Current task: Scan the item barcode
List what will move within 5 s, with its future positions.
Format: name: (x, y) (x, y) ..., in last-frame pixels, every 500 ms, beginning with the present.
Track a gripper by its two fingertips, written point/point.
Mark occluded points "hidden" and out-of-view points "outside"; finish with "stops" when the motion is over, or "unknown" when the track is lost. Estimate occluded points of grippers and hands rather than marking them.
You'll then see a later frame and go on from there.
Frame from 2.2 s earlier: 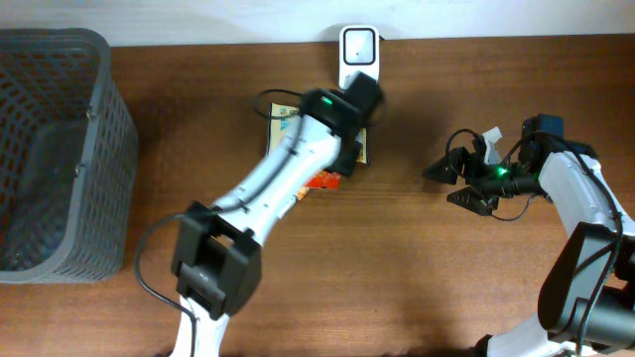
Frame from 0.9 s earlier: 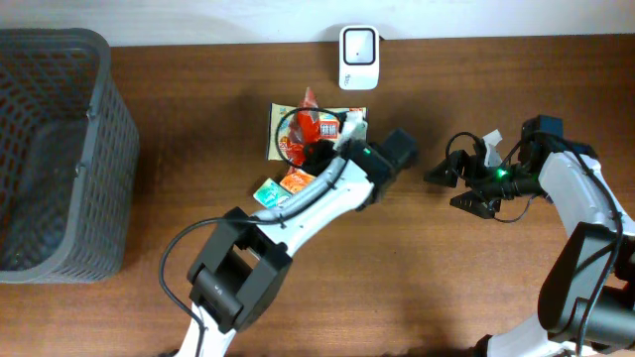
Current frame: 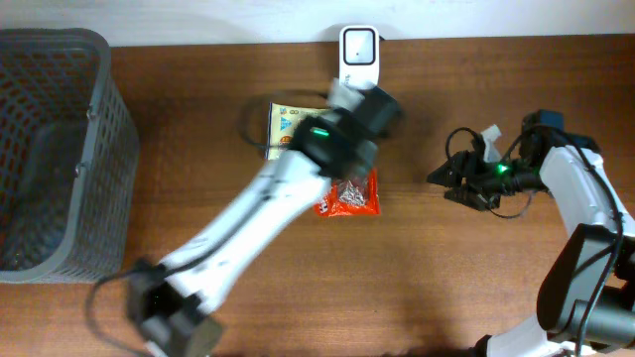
red snack bag: (342, 192) (342, 192) (341, 194) (344, 202) (350, 207) (351, 208) (351, 208) (349, 205) (355, 203) (358, 198) (370, 162)
robot's left gripper: (307, 140)/(354, 150) (231, 128)/(286, 126) (237, 132)/(291, 130) (237, 133)/(292, 132) (237, 134)/(291, 132) (237, 134)/(291, 132) (235, 136)/(290, 134) (228, 137)/(283, 134) stops
robot's right gripper: (429, 179)/(444, 193) (355, 156)/(358, 157) (353, 176)/(353, 176) (350, 165)/(350, 165) (351, 200)/(351, 200) (340, 193)/(385, 200) (342, 204)/(376, 207) (363, 207)/(363, 207) (337, 193)/(376, 197) (355, 198)/(355, 198) (367, 158)/(367, 158)

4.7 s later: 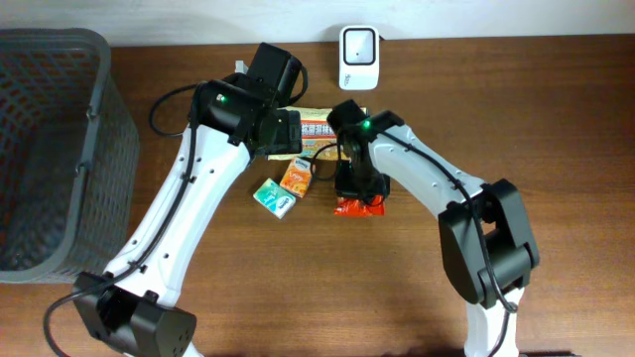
red snack bag: (359, 196) (377, 139) (351, 77) (335, 59) (338, 92) (342, 99) (341, 100) (338, 103) (395, 84) (467, 59) (595, 140)
robot's right gripper: (358, 196)/(358, 196) (373, 126)/(374, 126) (356, 39)/(357, 39) (346, 35)/(346, 35) (367, 35)/(367, 35) (370, 41)/(401, 41) (346, 90)/(373, 95) (349, 106)/(362, 110) (360, 113)/(361, 113) (500, 65)/(501, 65) (614, 172)/(616, 174)

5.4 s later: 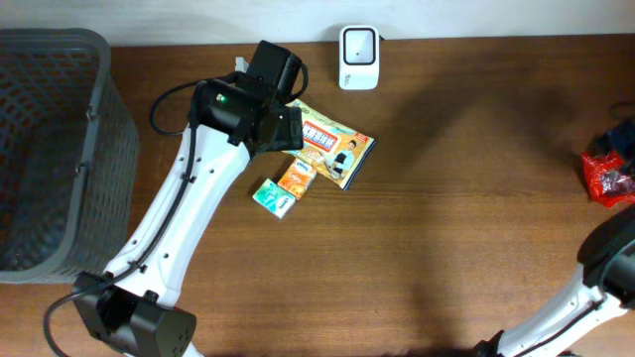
yellow wet wipes pack: (319, 141) (319, 141) (319, 141) (319, 142) (331, 148) (348, 156) (348, 155) (347, 150) (343, 140) (338, 132) (333, 125)
robot's left gripper: (229, 134)/(283, 131) (238, 135)/(290, 132) (206, 134)/(257, 124) (207, 134)/(258, 125) (207, 134)/(258, 125) (234, 140)/(280, 131) (283, 138)/(322, 131) (313, 141)/(322, 140) (315, 139)/(315, 139) (288, 106)/(288, 106) (316, 110)/(316, 110)
robot's right gripper: (606, 154)/outside (414, 93)/(454, 100) (313, 136)/(347, 118) (305, 149)/(325, 132) (334, 151)/(335, 151) (347, 162)/(351, 161) (371, 148)/(422, 134) (388, 164)/(442, 148) stops

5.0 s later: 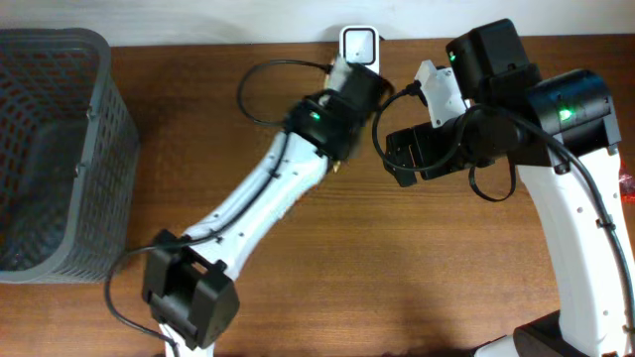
yellow wet wipes pack: (332, 125) (337, 129) (325, 117) (355, 147) (360, 161) (321, 141) (314, 140) (337, 169) (341, 179) stops
orange tissue pack: (291, 188) hidden (279, 168) (279, 168) (279, 168) (279, 168) (261, 155) stops
teal tissue pack: hidden hidden (272, 197) (272, 197) hidden hidden (252, 197) stops
robot's left gripper: (319, 111)/(319, 111) (313, 118)/(313, 118) (319, 121)/(319, 121) (345, 160)/(345, 160) (324, 157)/(324, 157) (288, 141)/(288, 141) (323, 135)/(323, 135) (365, 182)/(396, 203) (285, 119)/(335, 128) (272, 120)/(321, 123) (289, 111)/(318, 113)
robot's right gripper: (388, 164)/(443, 148) (388, 164)/(442, 148) (389, 164)/(444, 148) (394, 163)/(449, 146) (393, 156)/(449, 140) (450, 112)/(512, 114) (517, 98)/(581, 116) stops

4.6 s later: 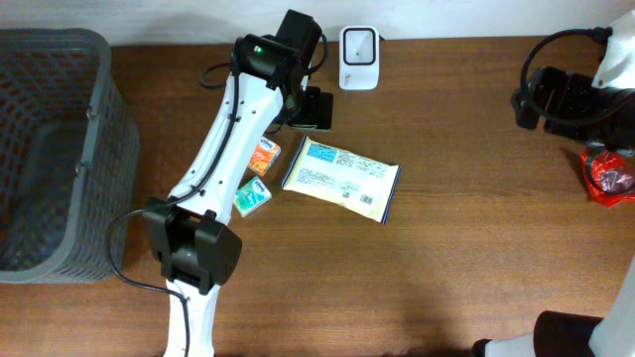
yellow wet wipes pack: (341, 179) (341, 179) (341, 179) (341, 179) (341, 179) (341, 179) (341, 179) (341, 179) (337, 173) (312, 142) (288, 112)
robot's left gripper: (272, 120)/(321, 123) (285, 102)/(325, 105) (288, 129)/(332, 136) (285, 157)/(330, 163) (273, 134)/(318, 138) (272, 142)/(314, 146) (290, 166)/(318, 169) (287, 171)/(317, 174) (300, 177)/(309, 178) (304, 174)/(304, 174) (289, 113)/(289, 113)

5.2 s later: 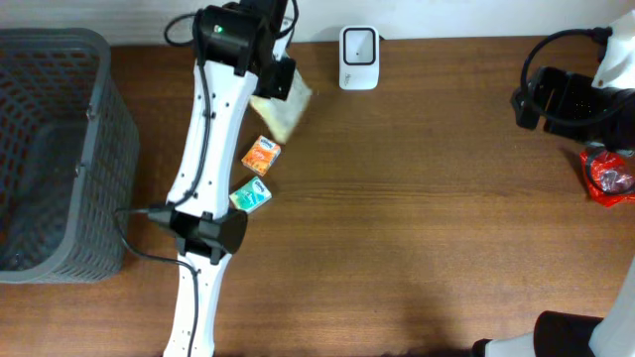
yellow wet wipes pack: (279, 99) (326, 143) (274, 94) (352, 167) (325, 139) (308, 124) (329, 154) stops
orange tissue pack: (261, 155) (261, 155) (234, 145) (232, 145) (232, 145) (232, 145) (232, 145) hidden (232, 145) stops
robot's left gripper: (268, 84)/(268, 84) (315, 118)/(315, 118) (279, 89)/(279, 89) (326, 140)/(326, 140) (279, 96)/(279, 96) (327, 131)/(327, 131) (334, 146)/(379, 166) (251, 76)/(308, 81) (218, 77)/(275, 77) (202, 77)/(259, 72) (196, 91)/(250, 84)
robot's right gripper: (515, 98)/(577, 116) (515, 98)/(577, 116) (515, 98)/(577, 116) (515, 98)/(577, 116) (515, 98)/(577, 116) (515, 98)/(577, 116) (515, 97)/(577, 116) (515, 97)/(577, 116) (499, 83)/(556, 99) (354, 104)/(396, 94) (323, 151)/(350, 132)

